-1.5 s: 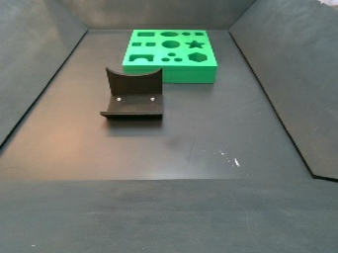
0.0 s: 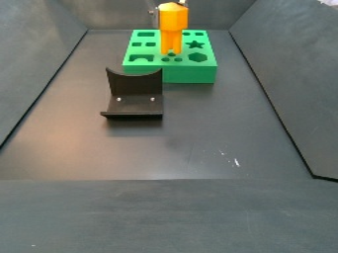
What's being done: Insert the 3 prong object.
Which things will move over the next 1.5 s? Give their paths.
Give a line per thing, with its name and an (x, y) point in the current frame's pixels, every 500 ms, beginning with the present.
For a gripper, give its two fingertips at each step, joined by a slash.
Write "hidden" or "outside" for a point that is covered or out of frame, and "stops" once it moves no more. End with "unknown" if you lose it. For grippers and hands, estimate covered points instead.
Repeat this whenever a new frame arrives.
orange three-prong peg: (173, 26) (172, 31) (172, 40) (171, 49)
robot gripper: (157, 27)/(182, 22) (157, 33)/(182, 28) (157, 44)/(181, 38) (157, 53)/(180, 47)

